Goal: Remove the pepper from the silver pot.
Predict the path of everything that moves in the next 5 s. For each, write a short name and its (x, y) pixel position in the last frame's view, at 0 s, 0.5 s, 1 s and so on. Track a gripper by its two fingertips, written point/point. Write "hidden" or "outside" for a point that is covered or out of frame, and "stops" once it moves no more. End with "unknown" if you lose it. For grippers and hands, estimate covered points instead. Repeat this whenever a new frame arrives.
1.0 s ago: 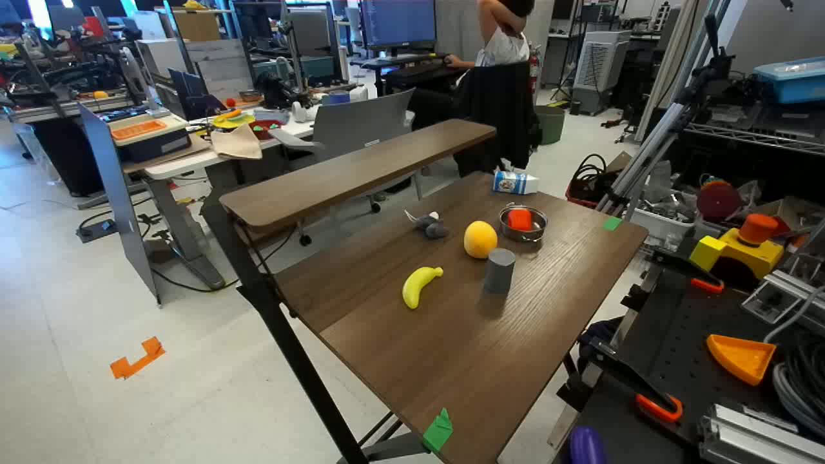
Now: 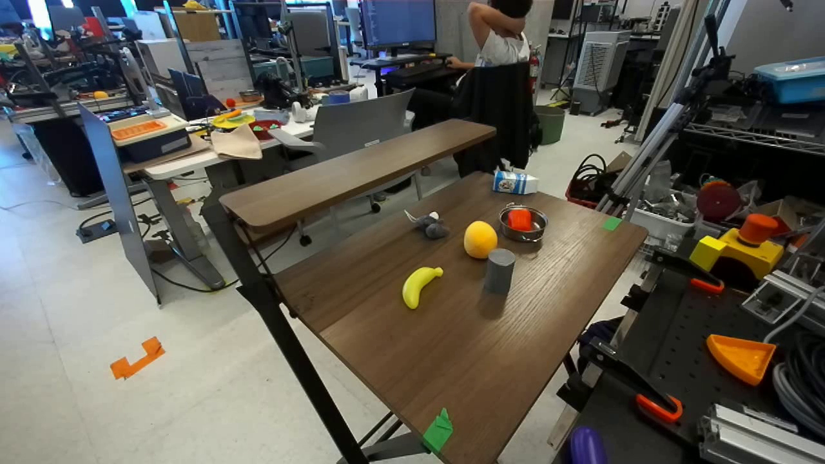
gripper: outside (655, 63)/(595, 52) (583, 128)/(529, 109) (558, 158)/(509, 140) (567, 164)/(523, 146) (564, 191)/(521, 177) (562, 205)/(518, 196) (553, 210)/(510, 203) (546, 217)/(503, 211) (550, 218)/(507, 213) (549, 222)/(507, 217)

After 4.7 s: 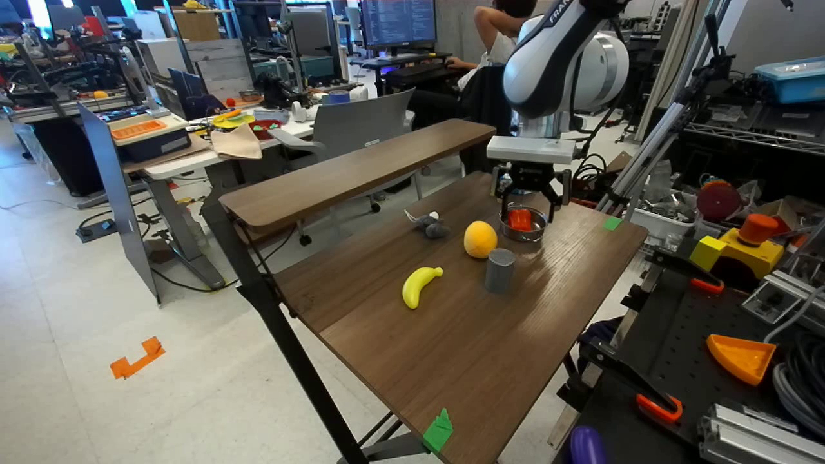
red pepper: (520, 220) (522, 217) (523, 215) (519, 207) (517, 191) (522, 192) (532, 201) (538, 209) (532, 214) stops
silver pot: (522, 224) (517, 221) (513, 217) (499, 213) (467, 206) (454, 205) (446, 205) stops
gripper: (550, 220)/(507, 215) (544, 223)/(509, 219) (535, 222)/(512, 219) (533, 213)/(510, 210) (531, 192)/(507, 189) (535, 189)/(510, 187) (549, 204)/(523, 205) (556, 212)/(532, 212) (548, 217)/(525, 217) (549, 213)/(517, 213) (548, 205)/(509, 205)

